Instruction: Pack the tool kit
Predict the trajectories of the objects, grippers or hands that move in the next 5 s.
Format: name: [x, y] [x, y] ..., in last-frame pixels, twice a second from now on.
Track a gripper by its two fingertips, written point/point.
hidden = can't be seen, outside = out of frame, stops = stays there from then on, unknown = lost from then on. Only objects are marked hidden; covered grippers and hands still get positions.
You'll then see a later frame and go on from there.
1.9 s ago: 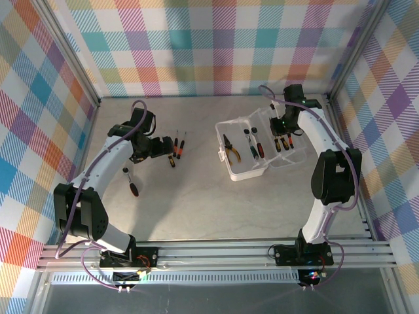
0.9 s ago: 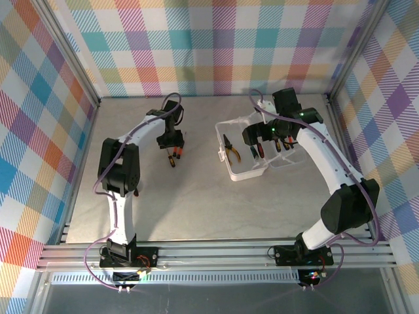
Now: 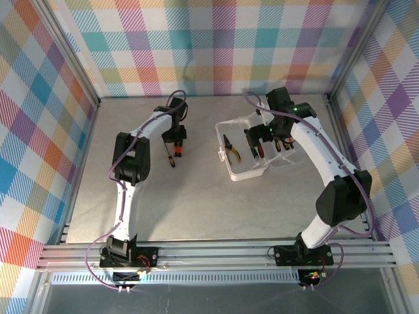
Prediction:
small red and black screwdriver: [176, 145] [176, 145] [183, 134] [213, 134] [222, 134] [225, 134] [244, 128] [290, 122] [295, 131] stops
robot's left gripper: [174, 141]/[177, 141] [175, 142]/[175, 142] [179, 130]/[179, 130] [216, 127]/[216, 127] [225, 129]/[225, 129] [226, 129]/[226, 129] [197, 132]/[215, 128] [150, 146]/[173, 143] [150, 151]/[173, 148] [148, 152]/[172, 149] [128, 166]/[151, 158]
robot's right gripper: [253, 141]/[275, 134] [265, 146]/[288, 142] [258, 143]/[280, 140] [234, 134]/[251, 132] [222, 138]/[234, 137] [222, 141]/[224, 141] [243, 134]/[243, 134] [291, 132]/[292, 131] [297, 136]/[298, 136] [294, 138]/[299, 136] [279, 130]/[303, 125]

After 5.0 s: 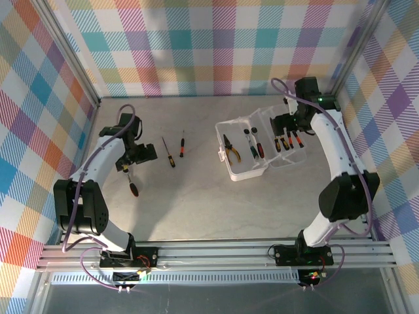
ratchet with black and red handle: [131, 183] [131, 183] [131, 183] [131, 182] [133, 181] [144, 175] [163, 169] [177, 163] [188, 159] [195, 157] [207, 181]
robot's left gripper: [128, 166]/[151, 159] [114, 182]/[135, 171] [118, 181]/[132, 173] [126, 176]/[130, 174] [127, 176]/[130, 174] [142, 163]/[144, 162] [161, 158]/[163, 158] [180, 150]/[181, 149] [185, 150]/[186, 150] [195, 147]/[195, 147] [197, 144]/[197, 144]
robot's right gripper: [279, 130]/[302, 125] [259, 143]/[282, 135] [260, 147]/[282, 139] [259, 149]/[282, 142] [259, 149]/[281, 143] [259, 147]/[282, 140] [253, 149]/[276, 142] [246, 151]/[267, 144] [240, 152]/[260, 145] [210, 159]/[227, 153] [194, 163]/[209, 158]

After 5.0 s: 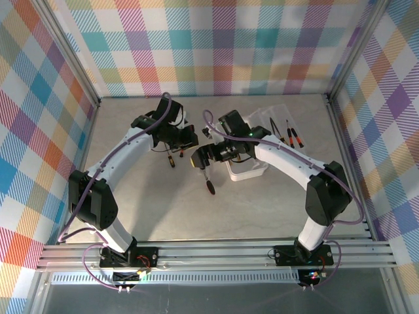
ratchet with black and red handle: [207, 181] [209, 181] [209, 181] [207, 182] [204, 184] [210, 171] [215, 162] [218, 160] [234, 151] [244, 147] [252, 143]
robot's left gripper: [197, 144]/[197, 144] [195, 154]/[196, 154] [195, 172]/[211, 169] [195, 174]/[204, 173] [196, 174]/[201, 173] [202, 162]/[207, 162] [208, 148]/[212, 147] [208, 147]/[213, 146] [183, 139]/[204, 135] [160, 157]/[182, 150] [162, 155]/[183, 148]
robot's right gripper: [194, 163]/[209, 158] [200, 164]/[218, 157] [232, 154]/[252, 145] [241, 158]/[261, 149] [240, 158]/[261, 149] [236, 161]/[255, 153] [219, 166]/[236, 161] [214, 167]/[218, 166] [228, 160]/[229, 160] [257, 145]/[258, 144] [256, 147]/[258, 146]

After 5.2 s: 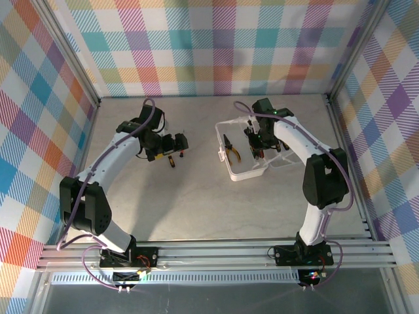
ratchet with black and red handle: [255, 142] [258, 142] [259, 142] [260, 144] [262, 147] [263, 146] [263, 145] [262, 143] stops
robot's left gripper: [163, 155]/[184, 148] [164, 156]/[185, 149] [164, 156]/[185, 149] [165, 157]/[186, 150] [166, 156]/[186, 149] [166, 156]/[187, 149] [166, 156]/[187, 149] [166, 156]/[187, 149] [166, 156]/[187, 149] [165, 157]/[186, 151] [159, 163]/[174, 157]
robot's right gripper: [256, 148]/[258, 148] [259, 145]/[261, 145] [261, 144]/[263, 144] [262, 150]/[264, 149] [263, 154]/[265, 153] [263, 154]/[265, 153] [267, 153]/[269, 152] [262, 148]/[264, 148] [257, 148]/[263, 147] [246, 147]/[266, 143] [241, 150]/[263, 144]

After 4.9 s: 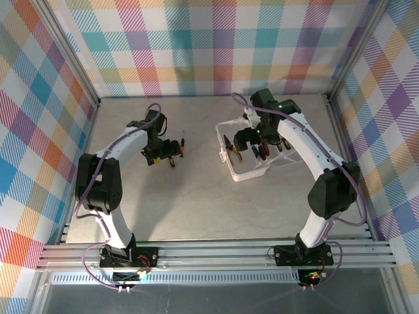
file with yellow and black handle: [169, 153] [167, 154] [164, 155] [176, 144] [200, 127] [208, 126] [208, 126] [214, 123] [266, 124] [283, 132] [283, 132]
robot's left gripper: [159, 162]/[177, 155] [162, 160]/[173, 156] [165, 159]/[166, 158] [171, 157]/[172, 157] [207, 131]/[208, 131] [208, 132]/[209, 131] [209, 132]/[209, 132] [204, 135]/[211, 132] [159, 135]/[178, 126] [159, 144]/[179, 134] [161, 145]/[180, 136]
robot's right gripper: [241, 147]/[263, 142] [240, 154]/[262, 149] [240, 154]/[261, 149] [236, 153]/[256, 149] [213, 146]/[227, 143] [208, 144]/[218, 143] [204, 145]/[211, 144] [208, 144]/[210, 144] [270, 136]/[272, 136] [282, 146]/[284, 145] [282, 146]/[284, 145]

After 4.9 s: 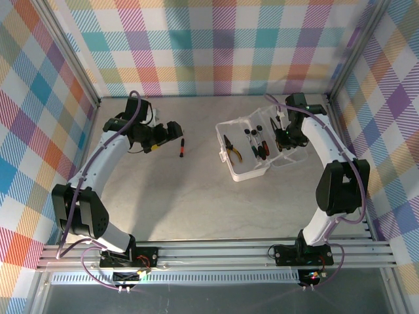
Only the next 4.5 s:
robot's right gripper: [282, 146]/[284, 145] [281, 145]/[283, 144] [286, 145]/[288, 144] [283, 142]/[285, 142] [283, 142]/[285, 142] [280, 141]/[282, 140] [279, 140]/[281, 140] [281, 140]/[283, 139] [279, 146]/[285, 144] [275, 145]/[291, 140]

